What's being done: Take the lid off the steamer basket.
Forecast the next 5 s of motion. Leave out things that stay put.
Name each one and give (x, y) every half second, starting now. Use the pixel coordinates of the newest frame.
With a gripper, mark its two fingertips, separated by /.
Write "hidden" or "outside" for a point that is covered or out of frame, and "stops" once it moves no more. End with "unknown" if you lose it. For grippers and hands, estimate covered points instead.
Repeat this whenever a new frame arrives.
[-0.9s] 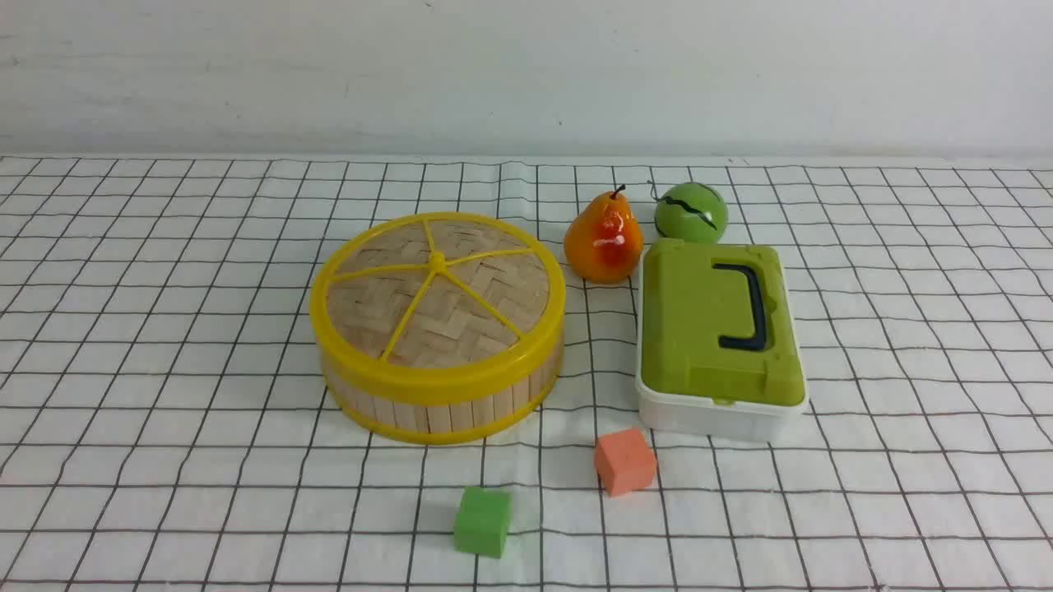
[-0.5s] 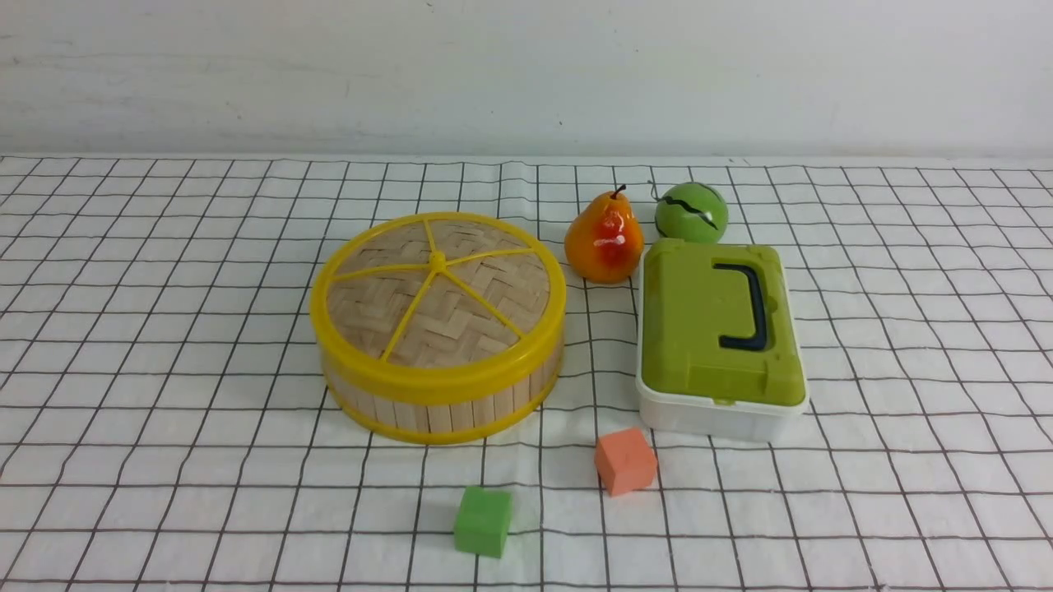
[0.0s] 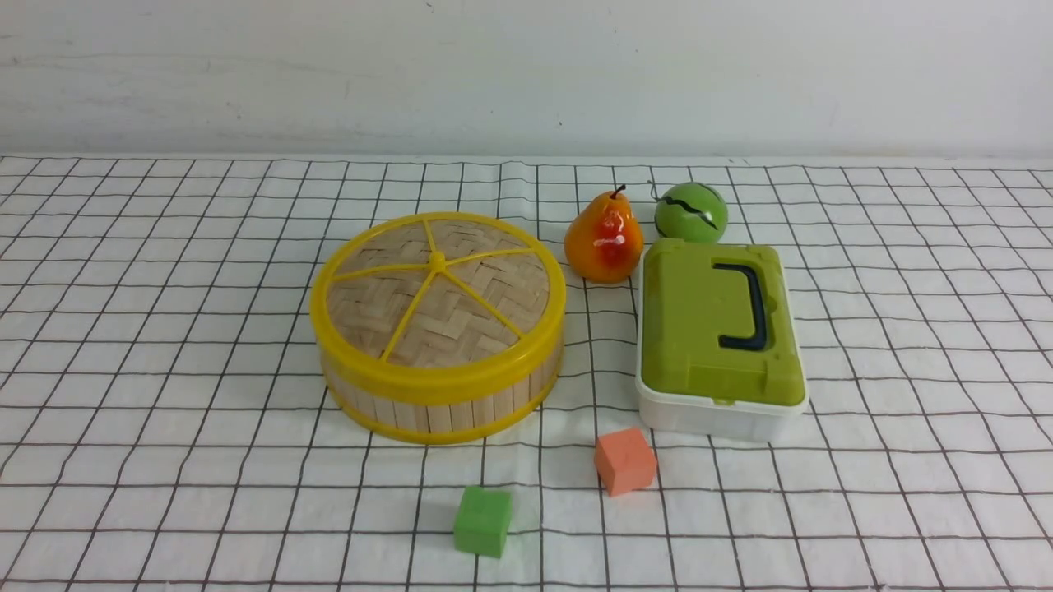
yellow-rimmed woven steamer lid: (438, 303) (438, 303) (438, 303) (438, 303) (438, 303) (438, 303) (438, 303) (438, 303) (438, 303) (290, 100) (134, 252)
robot's left gripper: outside outside outside outside outside (349, 355)/(349, 355) (404, 233)/(404, 233) (417, 246)/(450, 255) (434, 261)/(447, 264) (314, 27)/(330, 31) (73, 213)/(90, 212)

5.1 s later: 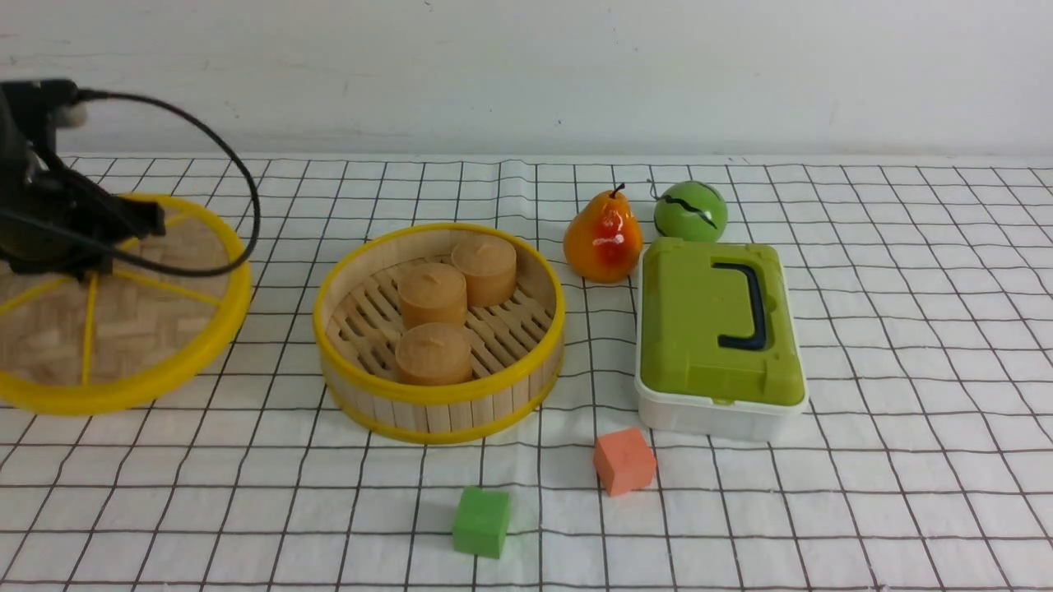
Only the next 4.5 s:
yellow-rimmed woven steamer lid: (104, 303) (151, 350) (156, 355) stops
robot's left gripper: (88, 265)/(105, 264) (129, 320)/(151, 316) outside outside outside outside outside stops

